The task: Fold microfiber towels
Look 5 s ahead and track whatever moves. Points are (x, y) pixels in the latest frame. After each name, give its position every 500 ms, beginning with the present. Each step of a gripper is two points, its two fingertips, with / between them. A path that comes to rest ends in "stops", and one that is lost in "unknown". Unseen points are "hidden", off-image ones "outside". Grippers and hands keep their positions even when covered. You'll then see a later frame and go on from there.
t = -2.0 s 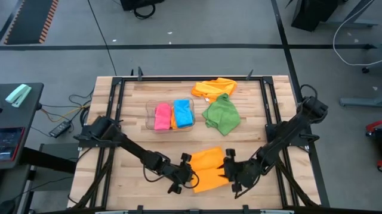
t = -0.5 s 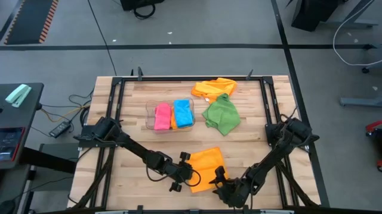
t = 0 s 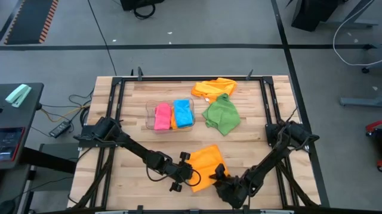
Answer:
orange microfiber towel: (207, 168) (207, 173) (208, 178) (209, 181) (211, 179) (211, 177) (211, 177) (211, 177) (210, 177) (210, 175) (211, 173)
robot's left gripper: (192, 172)/(191, 176) (192, 173)/(191, 176) (192, 179)/(191, 182) (193, 182)/(192, 185) (192, 183)/(192, 185) (193, 181)/(193, 183) (193, 182)/(193, 184) (194, 182)/(193, 184) (194, 182)/(193, 184) (194, 180)/(194, 181) (192, 178)/(192, 179)
robot's right gripper: (212, 181)/(209, 175) (211, 181)/(211, 179) (215, 193)/(215, 191) (216, 191)/(215, 190) (214, 183)/(214, 181) (213, 179)/(213, 177) (212, 176)/(212, 175) (212, 178)/(210, 171) (206, 181)/(203, 173) (200, 186)/(198, 178) (202, 177)/(201, 169)

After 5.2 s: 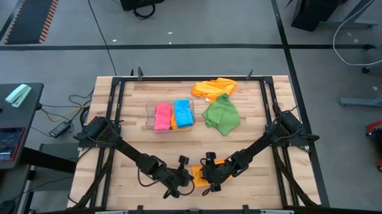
robot's left gripper: (193, 177)/(193, 178) (200, 180)/(199, 185) (196, 176)/(195, 182) (196, 176)/(195, 182) (196, 175)/(195, 181) (197, 175)/(195, 181) (204, 179)/(202, 185) stops
robot's right gripper: (202, 177)/(201, 169) (202, 177)/(201, 169) (208, 173)/(207, 166) (217, 166)/(217, 158) (212, 180)/(211, 172) (210, 180)/(210, 172) (211, 180)/(211, 172) (211, 181)/(210, 173) (212, 179)/(211, 171) (213, 179)/(212, 171) (218, 178)/(218, 171)

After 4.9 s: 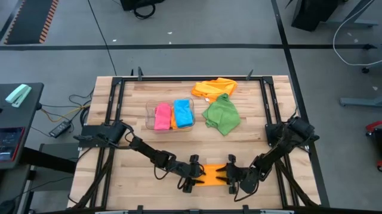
orange microfiber towel: (212, 175) (212, 175) (213, 175) (211, 177) (210, 177) (209, 175) (206, 172) (203, 170) stops
robot's left gripper: (204, 176)/(202, 184) (204, 177)/(202, 184) (203, 177)/(202, 185) (203, 178)/(201, 186) (202, 166)/(201, 172) (202, 172)/(200, 179) (202, 176)/(201, 182) (198, 173)/(197, 178) (197, 169)/(195, 178) (189, 170)/(187, 178) (193, 177)/(191, 184)
robot's right gripper: (217, 177)/(217, 170) (221, 177)/(221, 171) (225, 176)/(224, 170) (221, 190)/(220, 184) (219, 199)/(218, 192) (222, 186)/(222, 180) (221, 169)/(221, 164) (221, 155)/(220, 150) (221, 159)/(221, 153) (217, 170)/(217, 165) (217, 161)/(217, 156)

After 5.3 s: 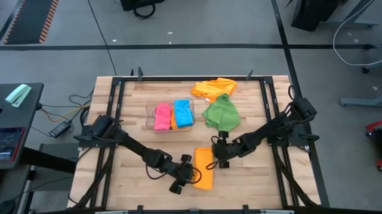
robot's left gripper: (194, 176)/(191, 183) (194, 179)/(189, 186) (198, 181)/(191, 183) (199, 182)/(194, 185) (198, 183)/(197, 184) (199, 182)/(199, 182) (200, 182)/(200, 182) (199, 181)/(199, 182) (199, 180)/(199, 180) stops
robot's right gripper: (214, 151)/(214, 146) (215, 157)/(215, 151) (214, 161)/(214, 155) (210, 171)/(210, 165) (211, 177)/(210, 171) (208, 191)/(207, 183) (204, 194)/(204, 183) (204, 191)/(204, 181) (201, 188)/(202, 178) (202, 181)/(202, 179) (205, 185)/(205, 185)

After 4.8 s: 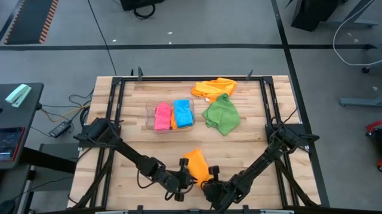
orange microfiber towel: (198, 169) (198, 170) (196, 170) (194, 171) (193, 172) (192, 173) (191, 175) (191, 174) (191, 174) (190, 175) (188, 176)
robot's left gripper: (198, 180)/(198, 182) (198, 172)/(198, 173) (197, 175)/(197, 176) (196, 177)/(196, 178) (194, 182)/(194, 183) (194, 183)/(194, 185) (191, 178)/(192, 181) (192, 174)/(192, 177) (192, 174)/(192, 176) (193, 174)/(193, 176) (192, 177)/(192, 180)
robot's right gripper: (204, 184)/(204, 183) (206, 186)/(205, 185) (204, 189)/(204, 188) (198, 184)/(197, 184) (196, 178)/(194, 176) (200, 182)/(199, 180) (209, 184)/(208, 183) (210, 183)/(208, 181) (196, 179)/(195, 178) (189, 175)/(188, 174) (189, 175)/(187, 174)

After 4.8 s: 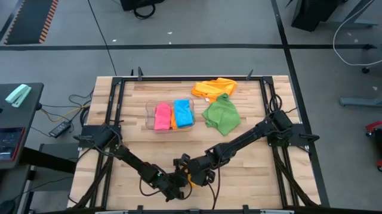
robot's left gripper: (192, 175)/(192, 177) (189, 178)/(189, 182) (178, 179)/(178, 181) (179, 177)/(179, 178) (179, 176)/(179, 177) (180, 176)/(180, 177) (180, 176)/(180, 177) (177, 181)/(177, 182) stops
robot's right gripper: (189, 175)/(187, 174) (189, 175)/(187, 174) (190, 176)/(188, 175) (188, 177)/(187, 176) (183, 179)/(182, 178) (182, 177)/(180, 176) (180, 181)/(174, 177) (180, 178)/(174, 173) (180, 178)/(174, 173) (182, 175)/(176, 170) (190, 176)/(185, 170)

